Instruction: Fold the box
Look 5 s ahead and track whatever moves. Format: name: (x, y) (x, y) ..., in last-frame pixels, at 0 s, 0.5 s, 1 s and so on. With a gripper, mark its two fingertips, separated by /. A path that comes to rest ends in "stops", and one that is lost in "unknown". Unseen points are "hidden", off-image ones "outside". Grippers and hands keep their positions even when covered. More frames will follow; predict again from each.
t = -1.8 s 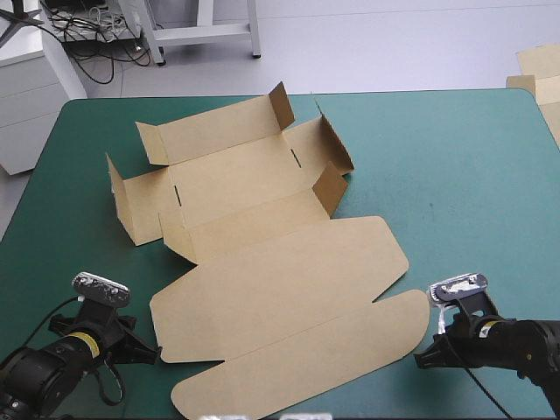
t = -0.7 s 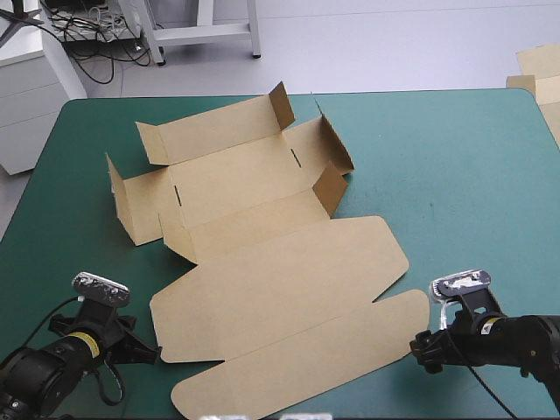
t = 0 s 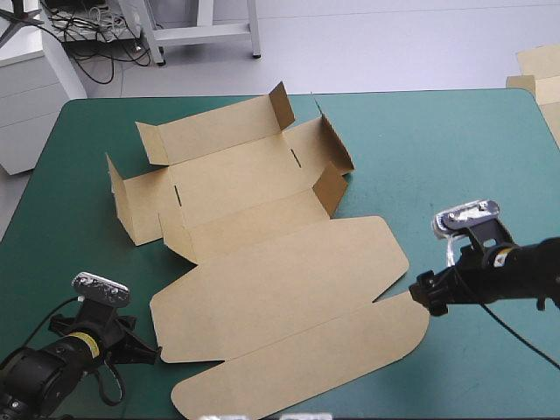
brown cardboard box: (267, 252) (267, 252) (267, 252) (267, 252) (267, 252) (270, 254) (265, 238) (254, 220) (244, 220) (255, 261) (271, 295)
left gripper: (125, 322)/(130, 324) (125, 322)/(130, 324) (125, 322)/(130, 324) (125, 322)/(130, 324) (125, 322)/(130, 324) (124, 322)/(129, 323) (106, 290)/(111, 291) (89, 268)/(95, 270) (80, 265)/(87, 267) stops
right gripper: (418, 279)/(465, 256) (373, 201)/(405, 179) (331, 178)/(356, 160) (324, 184)/(347, 169) (320, 189)/(337, 177) (321, 185)/(326, 181) (314, 161)/(319, 156) (301, 138)/(305, 134) (278, 136)/(281, 131) (268, 170)/(269, 164) (270, 205)/(271, 189)

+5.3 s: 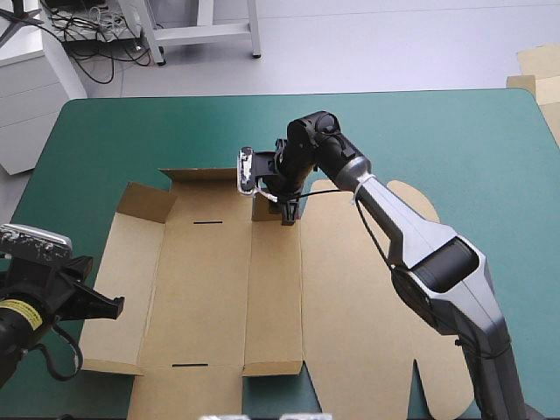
left gripper: (80, 265)/(87, 267) (76, 264)/(82, 266) (74, 263)/(80, 265) (83, 262)/(89, 264) (119, 260)/(125, 262) (164, 245)/(168, 248) (135, 222)/(138, 225) (97, 215)/(99, 219) (60, 208)/(60, 213) (91, 247)/(83, 255) (123, 287)/(105, 297)
right gripper: (270, 212)/(272, 185) (298, 154)/(302, 142) (422, 101)/(427, 97) (463, 206)/(469, 202) (484, 278)/(490, 274) (486, 302)/(492, 299) (482, 309)/(488, 305) (482, 308)/(488, 304) (481, 307)/(487, 304) (479, 306)/(485, 303) (477, 306)/(483, 302)

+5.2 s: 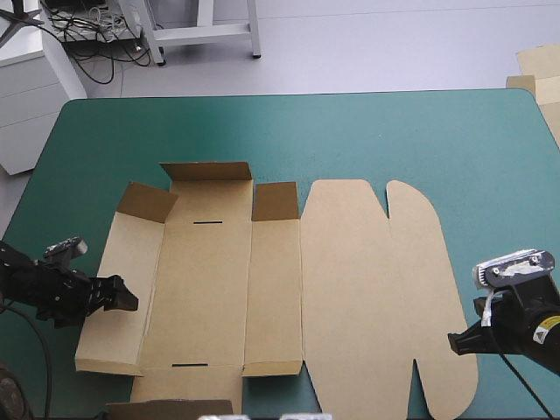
brown cardboard box: (272, 298) (273, 298) (274, 298) (278, 295) (273, 273) (281, 272) (292, 277) (297, 283) (301, 290) (299, 293) (298, 294)
left gripper: (136, 304)/(114, 315) (133, 304)/(118, 313) (130, 305)/(122, 310) (133, 294)/(128, 299) (131, 234)/(126, 238) (163, 195)/(159, 196) (200, 171)/(197, 168) (227, 179)/(225, 174) (254, 187)/(254, 180) (261, 192)/(261, 184) (261, 192)/(261, 185)
right gripper: (476, 305)/(482, 302) (476, 305)/(482, 302) (476, 305)/(482, 302) (476, 308)/(482, 304) (476, 307)/(482, 304) (476, 302)/(482, 299) (475, 297)/(481, 293) (476, 292)/(482, 289) (476, 288)/(482, 284) (476, 273)/(491, 268) (455, 226)/(501, 215)

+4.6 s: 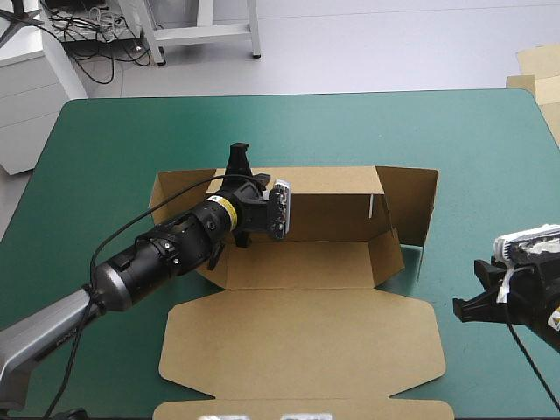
brown cardboard box: (298, 294) (298, 294) (298, 294) (296, 295) (293, 297) (291, 298) (289, 298) (289, 298) (291, 296) (300, 296) (318, 294)
left gripper: (261, 192)/(261, 185) (261, 192)/(261, 185) (261, 192)/(261, 185) (258, 193)/(258, 185) (256, 194)/(256, 186) (255, 194)/(255, 186) (254, 194)/(254, 186) (252, 194)/(252, 186) (251, 195)/(251, 187) (255, 198)/(255, 189) (278, 211)/(277, 176)
right gripper: (476, 269)/(494, 263) (448, 210)/(500, 198) (406, 105)/(446, 98) (402, 138)/(437, 131) (398, 172)/(428, 164) (392, 202)/(418, 191) (376, 223)/(400, 206) (349, 238)/(374, 217) (347, 235)/(375, 215) (354, 226)/(371, 215) (369, 215)/(376, 212)

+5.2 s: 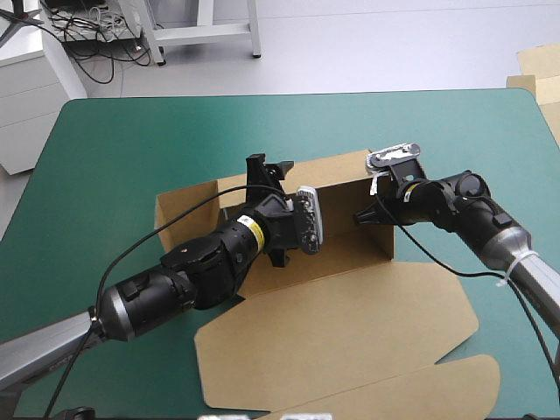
brown cardboard box: (326, 291) (343, 284) (344, 283) (344, 283) (345, 283) (351, 283) (339, 289) (329, 295) (322, 293) stops
left gripper: (293, 219)/(291, 165) (307, 219)/(306, 193) (154, 132)/(160, 137) (76, 159)/(84, 162) (90, 232)/(97, 235) (95, 252)/(102, 254) (92, 249)/(99, 252) (90, 247)/(97, 249) (92, 247)/(99, 249) (93, 247)/(100, 250) (94, 255)/(101, 258)
right gripper: (375, 211)/(382, 208) (390, 202)/(397, 199) (390, 201)/(397, 199) (390, 201)/(397, 199) (393, 201)/(400, 198) (403, 199)/(410, 196) (390, 200)/(397, 198) (375, 200)/(384, 198) (355, 196)/(376, 191) (357, 164)/(392, 157) (358, 155)/(397, 148)

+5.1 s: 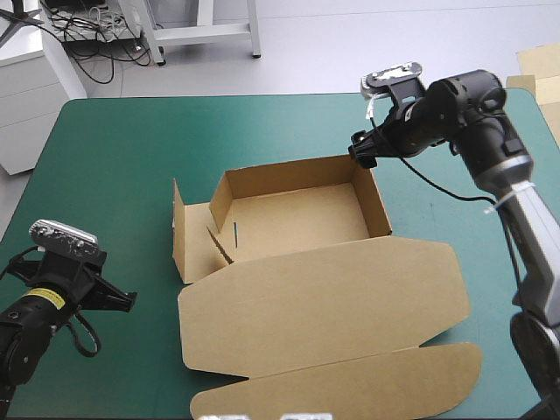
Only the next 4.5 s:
brown cardboard box: (321, 292) (322, 293) (324, 293) (348, 286) (391, 240) (382, 235) (371, 232) (357, 232) (335, 241) (350, 241)
left gripper: (95, 257)/(101, 260) (94, 264)/(101, 266) (94, 270)/(100, 273) (93, 268)/(99, 270) (94, 266)/(100, 269) (119, 246)/(123, 249) (145, 225)/(148, 229) (171, 207)/(172, 212) (196, 204)/(197, 210) (221, 190)/(222, 195)
right gripper: (358, 155)/(397, 148) (360, 172)/(384, 167) (363, 189)/(370, 187) (381, 172)/(387, 170) (462, 127)/(469, 125) (462, 124)/(470, 122) (460, 122)/(467, 120) (452, 122)/(459, 120) (425, 129)/(432, 127) (411, 126)/(418, 125)

